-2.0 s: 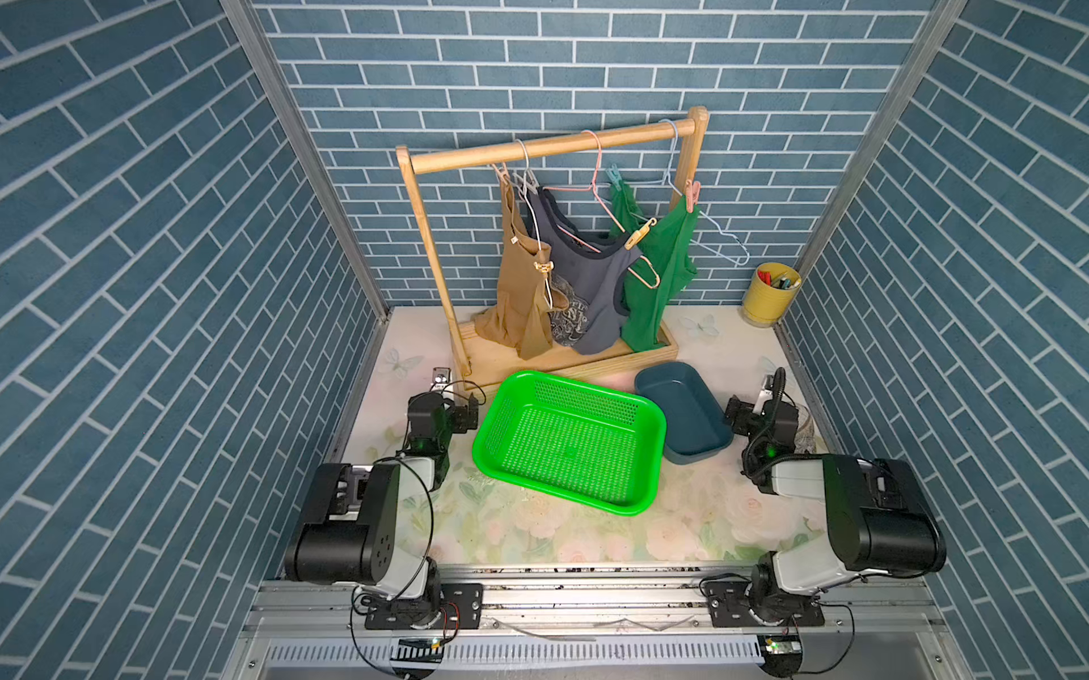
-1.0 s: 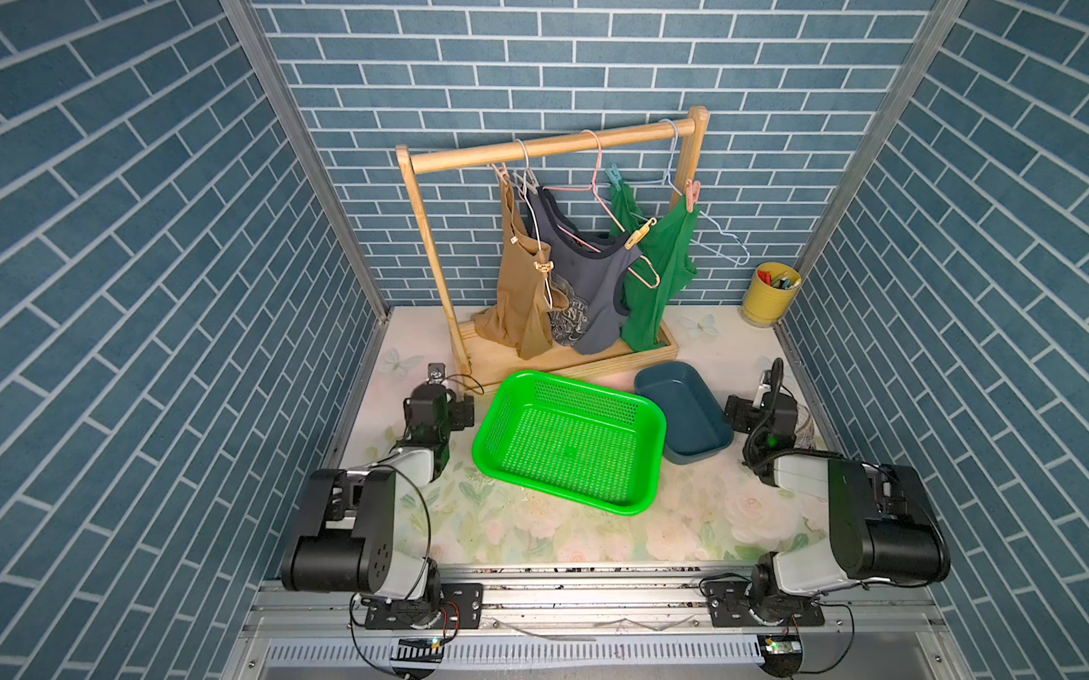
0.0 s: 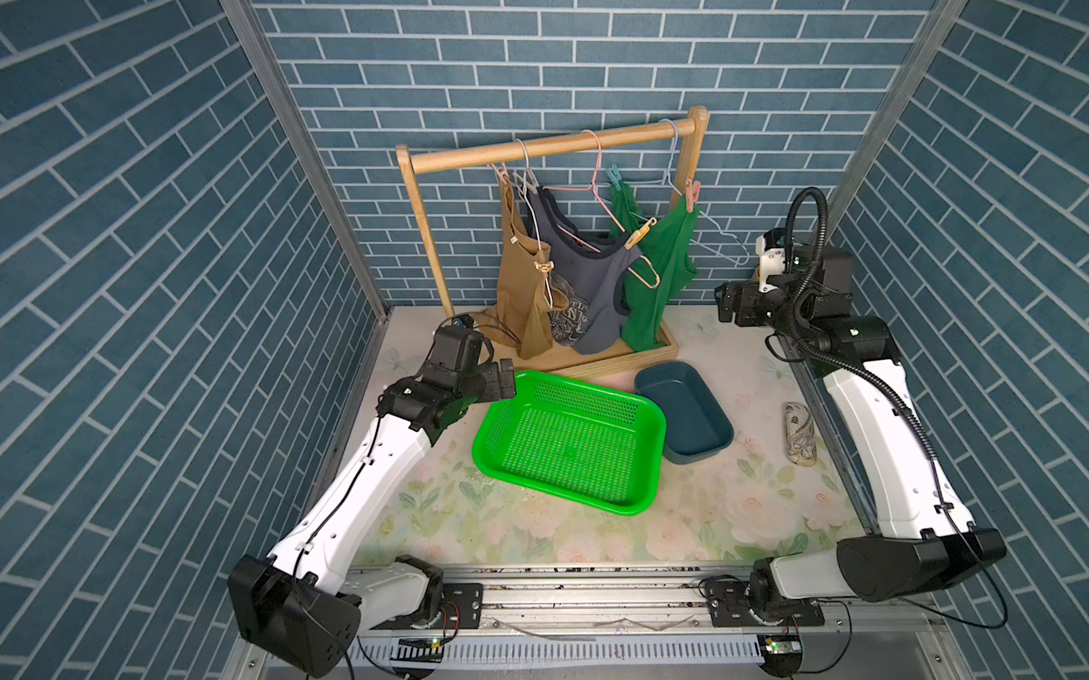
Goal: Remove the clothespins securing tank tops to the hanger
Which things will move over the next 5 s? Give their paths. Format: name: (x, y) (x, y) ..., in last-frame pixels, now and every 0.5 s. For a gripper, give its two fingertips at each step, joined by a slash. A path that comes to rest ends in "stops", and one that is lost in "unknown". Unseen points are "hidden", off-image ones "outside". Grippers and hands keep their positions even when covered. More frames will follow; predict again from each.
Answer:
light blue wire hanger: (677, 201) (677, 201) (672, 201) (659, 201) (670, 199) (670, 199) (667, 200) (659, 201) (664, 198) (683, 188) (716, 206)
green tank top: (655, 265) (655, 265) (651, 264) (640, 262) (648, 262) (648, 262) (646, 262) (640, 261) (644, 260) (658, 255) (680, 269)
teal clothespin: (614, 177) (614, 177) (611, 174) (604, 167) (609, 170) (609, 172) (607, 169) (603, 164) (612, 167) (633, 157) (669, 165)
pink clothespin: (691, 195) (691, 195) (686, 197) (676, 201) (687, 197) (687, 195) (684, 198) (675, 199) (678, 195) (697, 188) (732, 204)
robot's left gripper: (465, 377)/(511, 373) (486, 381)/(532, 383) (491, 382)/(537, 385) (496, 385)/(541, 390) (495, 386)/(540, 391) (497, 387)/(541, 391) (500, 388)/(543, 393) (503, 390)/(546, 395) stops
robot's right gripper: (717, 293)/(763, 291) (715, 248)/(762, 241) (705, 207)/(750, 198) (685, 222)/(717, 215) (694, 217)/(728, 211) (690, 210)/(720, 203) (684, 228)/(705, 224) (679, 231)/(680, 230) (677, 229)/(679, 229) (699, 223)/(700, 223) (726, 248)/(728, 248)

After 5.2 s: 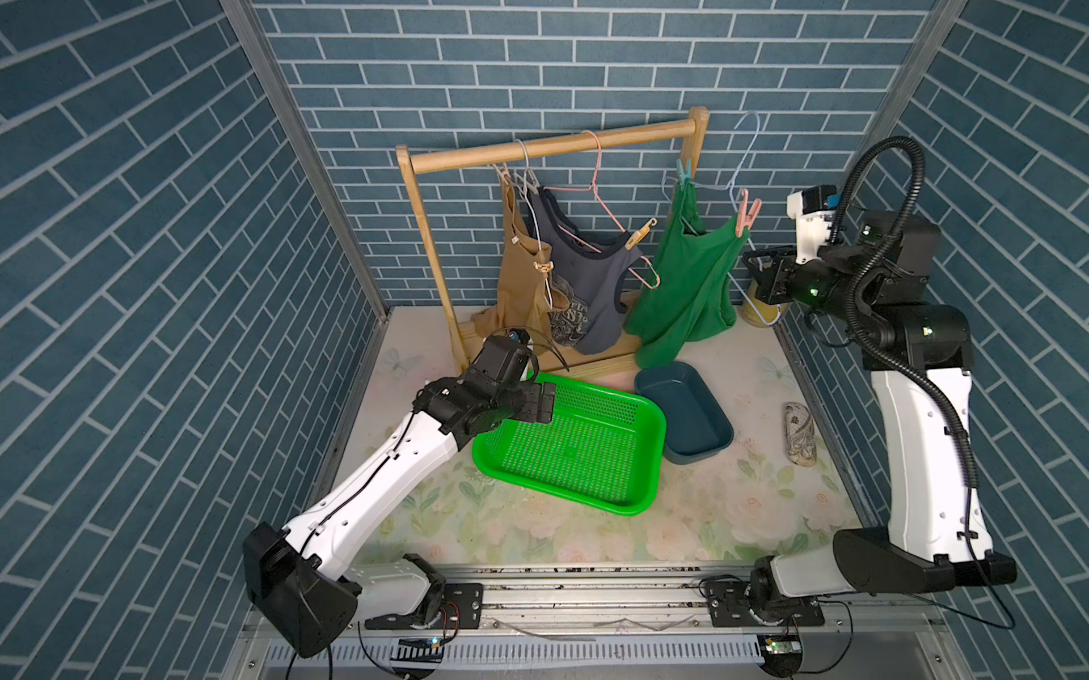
light blue wire hanger: (730, 216) (773, 184) (741, 216) (661, 290) (580, 363) (544, 390) (537, 385) stops
green tank top: (689, 277) (707, 261) (686, 292) (637, 355) (589, 417) (567, 438) (562, 431) stops
teal clothespin: (684, 170) (708, 104) (674, 136) (601, 231) (528, 327) (497, 359) (494, 347) (488, 347) stops
pink clothespin: (747, 212) (814, 192) (786, 226) (695, 296) (605, 366) (560, 399) (547, 408) (543, 413) stops
robot's left gripper: (510, 391)/(553, 398) (518, 366)/(563, 369) (469, 351)/(517, 344) (442, 355)/(492, 344) (432, 317)/(480, 296) (464, 349)/(493, 320) (471, 365)/(495, 340) (474, 357)/(491, 335) (473, 349)/(485, 335) stops
robot's right gripper: (744, 256)/(746, 256) (793, 246)/(795, 245) (781, 275)/(782, 274) (647, 376)/(648, 375) (596, 402)/(597, 400) (582, 424)/(583, 421) stops

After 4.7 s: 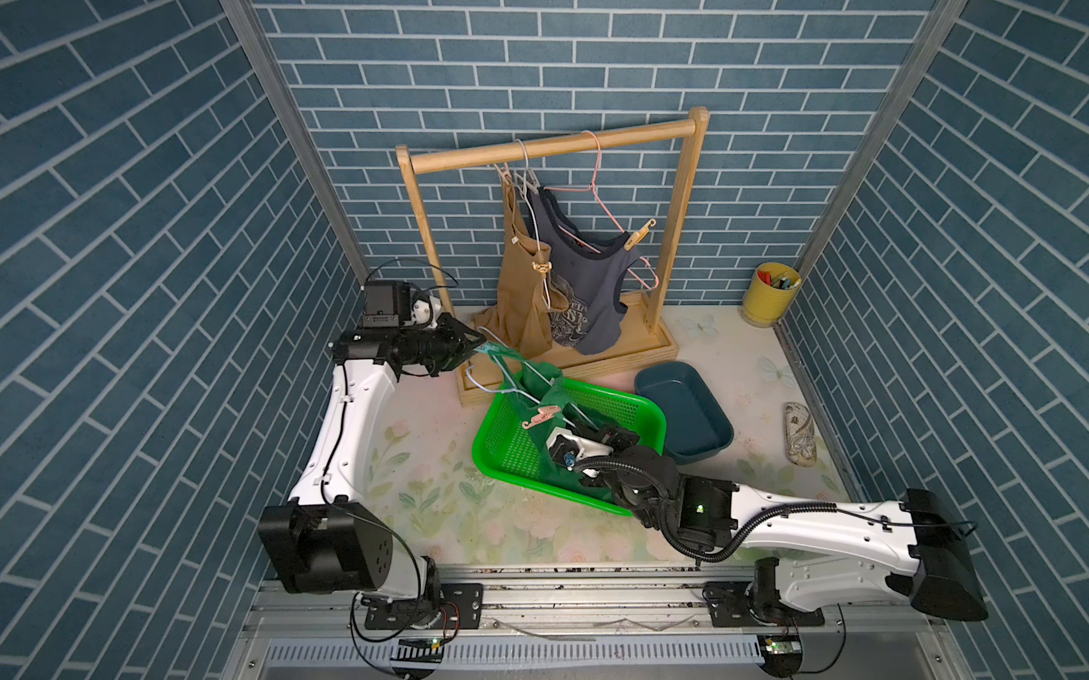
light blue wire hanger: (534, 388) (534, 388) (557, 375) (579, 362) (601, 350) (614, 339) (623, 327) (634, 330) (626, 328) (624, 321) (624, 320)
green tank top: (560, 432) (560, 432) (569, 429) (578, 427) (592, 423) (591, 406) (593, 389) stops
teal clothespin: (483, 347) (485, 348) (505, 370) (526, 391) (570, 416) (642, 433) hidden hidden hidden hidden hidden
pink clothespin: (541, 416) (541, 416) (566, 401) (591, 386) (616, 367) (632, 341) (642, 324) (653, 323) (643, 323) stops
robot's left gripper: (478, 347)/(485, 338) (479, 346)/(483, 341) (470, 349)/(474, 345) (465, 359)/(470, 355) (564, 406)/(570, 405) (648, 429)/(655, 431) (685, 421)/(695, 425) (686, 408)/(697, 412) (683, 441)/(691, 446) (703, 434)/(710, 440) (697, 404)/(703, 410)
robot's right gripper: (574, 423)/(576, 421) (574, 424)/(576, 422) (576, 429)/(577, 428) (596, 432)/(597, 430) (636, 393)/(638, 392) (646, 367)/(647, 366) (656, 353)/(657, 352) (662, 352)/(663, 351) (652, 354)/(653, 353) stops

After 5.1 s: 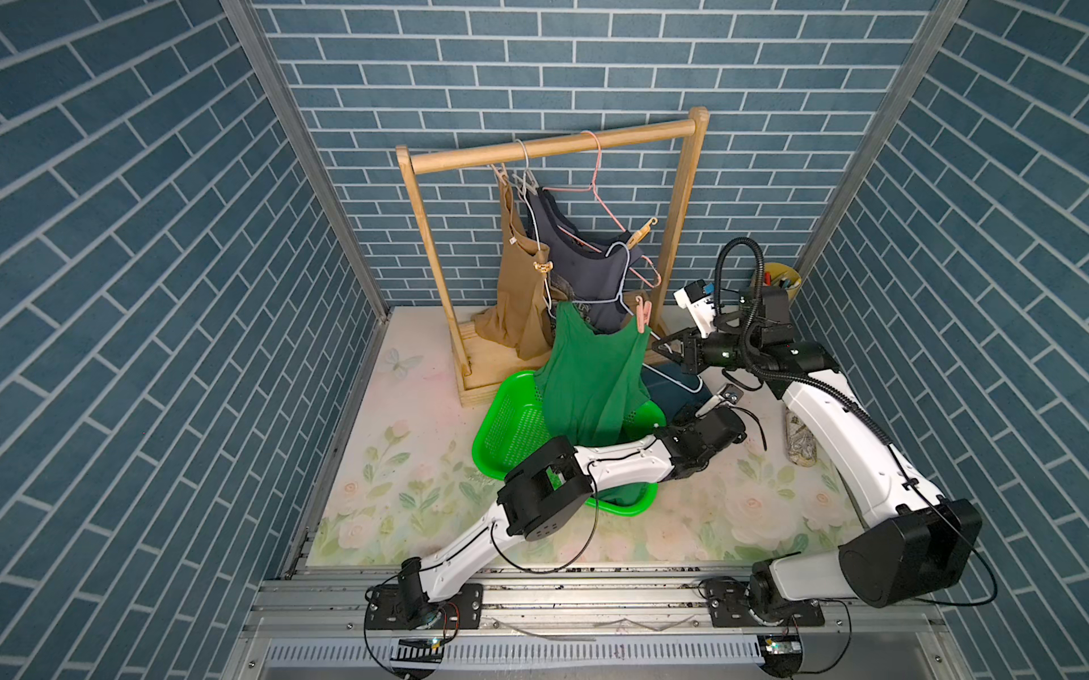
light blue wire hanger: (624, 320) (621, 320) (621, 320) (616, 325) (611, 326) (628, 320) (628, 350) (602, 389) (592, 399) (585, 403) (577, 409)
green tank top: (594, 393) (590, 394) (589, 394) (587, 396) (584, 386) (596, 377) (594, 401) (581, 426) (575, 430) stops
pink clothespin: (643, 314) (640, 316) (640, 314) (635, 318) (636, 330) (655, 325) (653, 360) (624, 399) (613, 409) (604, 414) (589, 419)
dark teal bin: (679, 399) (677, 396) (708, 416) stops
robot's left gripper: (699, 405)/(706, 410) (689, 414)/(699, 421) (683, 402)/(712, 425) (648, 407)/(678, 430) (614, 442)/(641, 473) (616, 455)/(649, 483) (493, 351)/(546, 351) (508, 357)/(540, 342) (519, 355)/(538, 342) (532, 353)/(538, 347) (537, 364)/(544, 358)
robot's right gripper: (654, 346)/(655, 345) (652, 346)/(653, 346) (652, 345)/(653, 345) (649, 350)/(650, 350) (637, 369)/(638, 369) (654, 361)/(655, 361) (654, 398)/(655, 397) (633, 435)/(633, 433) (620, 444)/(621, 442) (612, 447)/(612, 446) (603, 445)/(604, 443)

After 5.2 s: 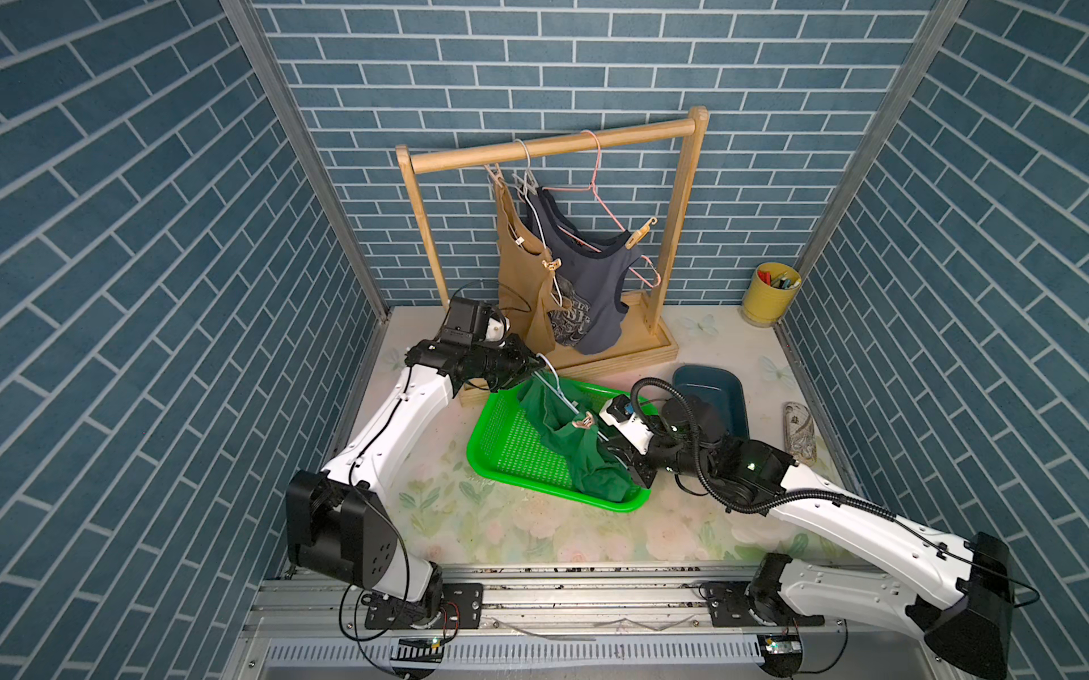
light blue wire hanger: (573, 411) (563, 415) (555, 417) (553, 416) (554, 414) (555, 417) (556, 418) (555, 418) stops
pink clothespin: (584, 422) (566, 430) (555, 433) (557, 428) (561, 426) (561, 427) (561, 428) (563, 428) stops
robot's left gripper: (539, 369)/(545, 364) (534, 361)/(535, 360) (511, 360)/(512, 359) (511, 367)/(512, 365) (514, 364)/(515, 362) (514, 365)/(515, 364) (515, 367)/(516, 365) (514, 367)/(515, 366) (508, 371)/(510, 370) (510, 375)/(510, 373) (500, 376)/(501, 375)
robot's right gripper: (603, 446)/(604, 444) (597, 454)/(612, 427) (574, 457)/(590, 425) (549, 438)/(568, 407) (549, 436)/(567, 407) (559, 437)/(576, 411) (556, 434)/(569, 413) (558, 427)/(566, 416) (561, 427)/(568, 416) (571, 426)/(578, 417) (560, 431)/(574, 414)

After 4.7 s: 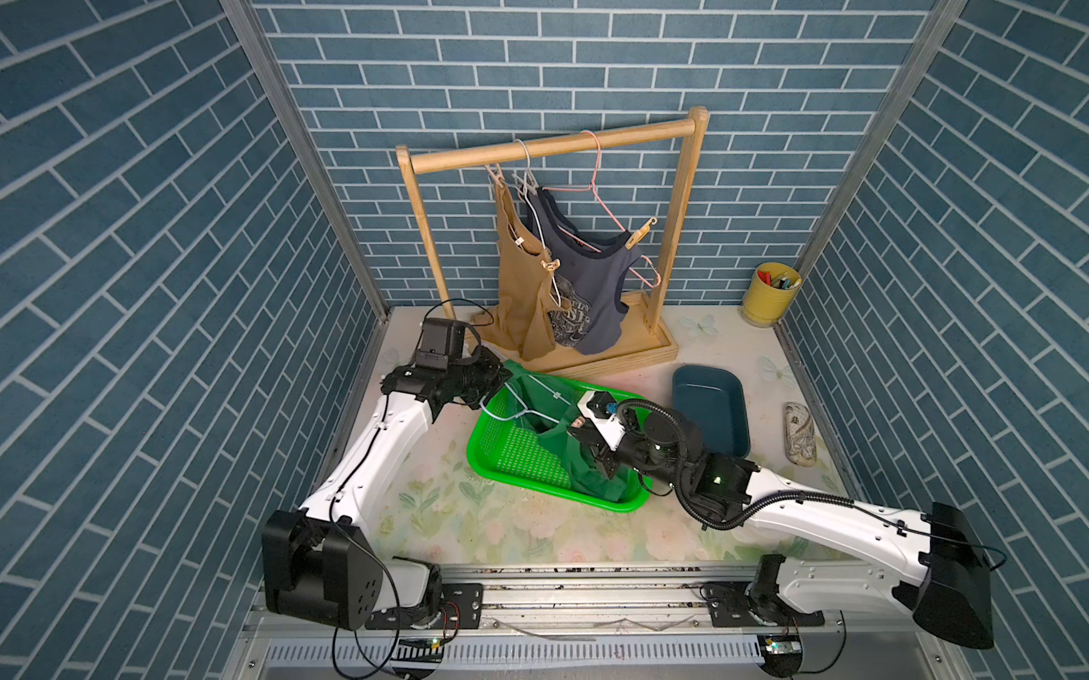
pink clothespin: (577, 423) (567, 433) (568, 435) (570, 434) (567, 436) (568, 438) (584, 426) (634, 410) (708, 416) (703, 427) (701, 425)
robot's right gripper: (570, 427)/(577, 417) (557, 431)/(574, 410) (569, 432)/(592, 404) (562, 437)/(578, 416) (563, 433)/(573, 420) (566, 429)/(571, 423) (581, 416)/(585, 412) (620, 401)/(625, 398) (715, 409)/(721, 409) (689, 418)/(714, 420) (656, 389)/(688, 386)

